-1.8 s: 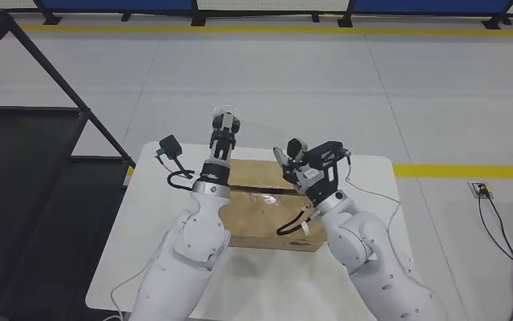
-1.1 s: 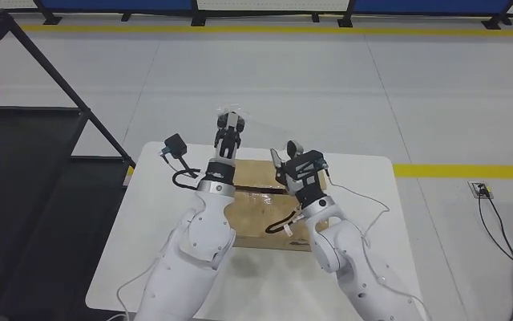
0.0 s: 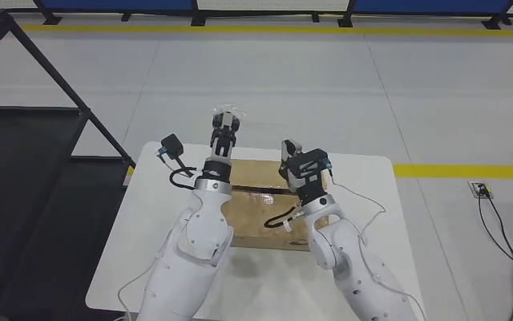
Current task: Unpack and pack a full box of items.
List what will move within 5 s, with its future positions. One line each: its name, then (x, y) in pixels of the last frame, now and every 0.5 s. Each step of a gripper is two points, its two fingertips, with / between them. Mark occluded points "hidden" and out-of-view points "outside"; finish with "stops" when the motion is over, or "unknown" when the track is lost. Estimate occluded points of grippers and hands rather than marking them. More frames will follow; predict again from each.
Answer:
clear tape strip: (252, 128) (253, 127) (255, 125) (262, 121) (270, 139) (272, 165) (268, 169) (264, 173) stops
robot's left gripper: (228, 112)/(228, 112) (224, 112)/(224, 112) (224, 111)/(224, 111) (212, 122)/(217, 101) (172, 125)/(169, 103) (189, 144)/(185, 122) (205, 167)/(207, 154) (208, 180)/(209, 174) (217, 180)/(218, 178) (220, 179)/(222, 177) (226, 178)/(226, 178)
robot's right gripper: (282, 141)/(283, 141) (294, 135)/(294, 135) (297, 132)/(297, 132) (304, 128)/(304, 128) (312, 136)/(312, 136) (310, 158)/(310, 158) (302, 163)/(303, 163) (302, 173)/(302, 173) (300, 173)/(300, 173) stops

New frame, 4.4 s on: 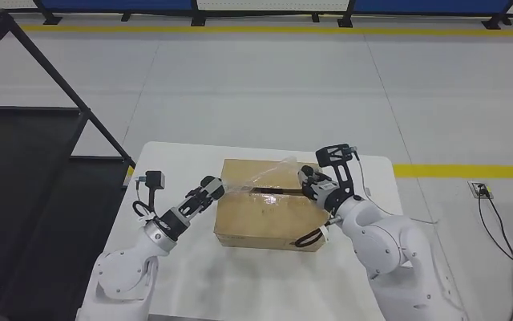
clear tape strip: (265, 174) (266, 176) (266, 178) (268, 177) (269, 175) (271, 174) (271, 172) (271, 170) (270, 168) (270, 165) (269, 163)
robot's left gripper: (220, 180)/(221, 178) (226, 179)/(226, 179) (212, 173)/(212, 173) (204, 168)/(205, 167) (206, 174)/(211, 167) (223, 176)/(226, 173) (225, 175)/(225, 172) (224, 180)/(223, 174) (227, 177)/(227, 171) (231, 173)/(232, 171) (223, 163)/(223, 163)
robot's right gripper: (298, 172)/(298, 172) (297, 171)/(297, 171) (303, 174)/(303, 174) (300, 178)/(300, 177) (307, 172)/(307, 172) (312, 169)/(312, 169) (312, 165)/(313, 165) (311, 164)/(311, 164) (310, 167)/(310, 167) (310, 167)/(311, 166) (315, 168)/(315, 168)

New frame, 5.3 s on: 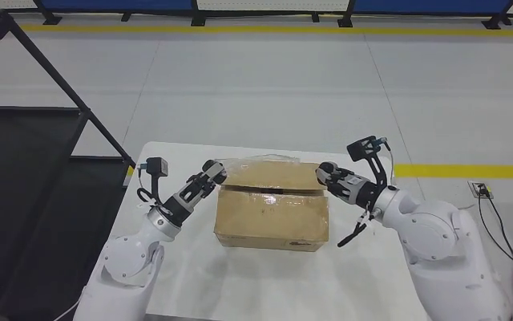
clear tape strip: (269, 161) (267, 167) (265, 173) (265, 173) (265, 169) (265, 168) (274, 167) (282, 166) (277, 167) stops
robot's left gripper: (222, 163)/(222, 163) (226, 167)/(226, 167) (231, 173)/(231, 173) (232, 171)/(232, 171) (228, 167)/(228, 167) (228, 168)/(228, 166) (201, 168)/(195, 155) (222, 173)/(223, 161) (244, 177)/(250, 174) (256, 185)/(261, 182) (259, 184)/(263, 182)
robot's right gripper: (315, 170)/(316, 170) (301, 174)/(324, 157) (278, 188)/(317, 153) (288, 166)/(289, 165) (291, 165)/(292, 165) (293, 164)/(294, 163) (298, 161)/(299, 161) (297, 154)/(298, 154) stops

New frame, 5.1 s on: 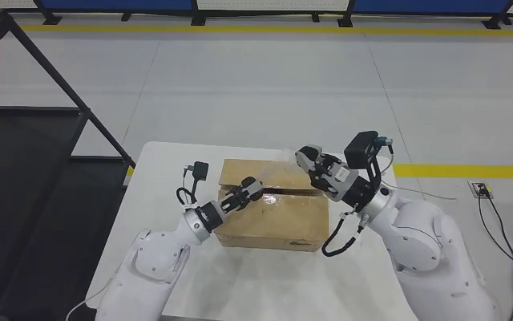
clear tape strip: (278, 164) (281, 157) (283, 156) (283, 156) (281, 156) (269, 169) (262, 180) (260, 189) stops
robot's left gripper: (260, 182)/(262, 182) (253, 175)/(253, 175) (248, 172)/(248, 171) (245, 170)/(245, 170) (238, 166)/(238, 165) (227, 167)/(227, 167) (224, 178)/(225, 177) (200, 184)/(202, 167) (210, 182)/(212, 167) (221, 172)/(226, 162) (223, 163)/(223, 163)
robot's right gripper: (296, 152)/(296, 152) (307, 147)/(308, 147) (314, 144)/(314, 144) (317, 141)/(317, 141) (319, 141)/(319, 141) (304, 158)/(304, 158) (292, 172)/(292, 172) (287, 179)/(287, 179) (286, 181)/(286, 181) (287, 182)/(288, 182) (286, 178)/(286, 178)

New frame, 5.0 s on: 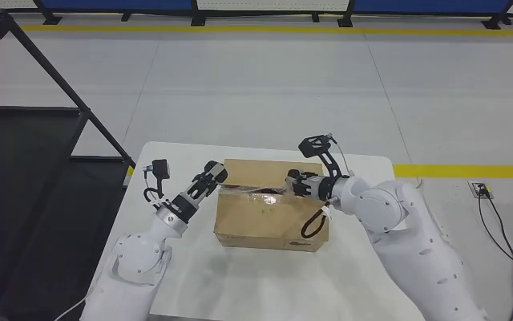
robot's left gripper: (223, 163)/(223, 163) (214, 170)/(218, 158) (229, 181)/(237, 168) (234, 181)/(244, 164) (234, 181)/(242, 164) (233, 178)/(237, 161) (238, 185)/(243, 168) (237, 184)/(245, 166) stops
robot's right gripper: (286, 178)/(286, 178) (284, 175)/(284, 175) (286, 177)/(287, 177) (288, 180)/(288, 180) (288, 183)/(289, 183) (289, 186)/(289, 186) (288, 187)/(289, 187) (282, 189)/(296, 186) (287, 185)/(309, 181) (274, 192)/(294, 184) (276, 181)/(276, 181)

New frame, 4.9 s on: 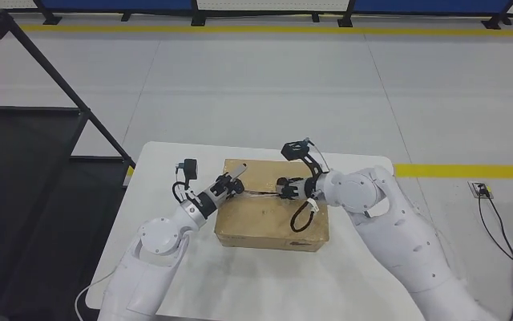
robot's right gripper: (276, 188)/(276, 187) (275, 189)/(275, 189) (274, 198)/(274, 198) (296, 189)/(297, 189) (289, 178)/(289, 178) (308, 179)/(308, 179) (317, 174)/(317, 174) (293, 187)/(293, 187) (306, 187)/(306, 187) (315, 186)/(316, 186) (309, 177)/(309, 177)

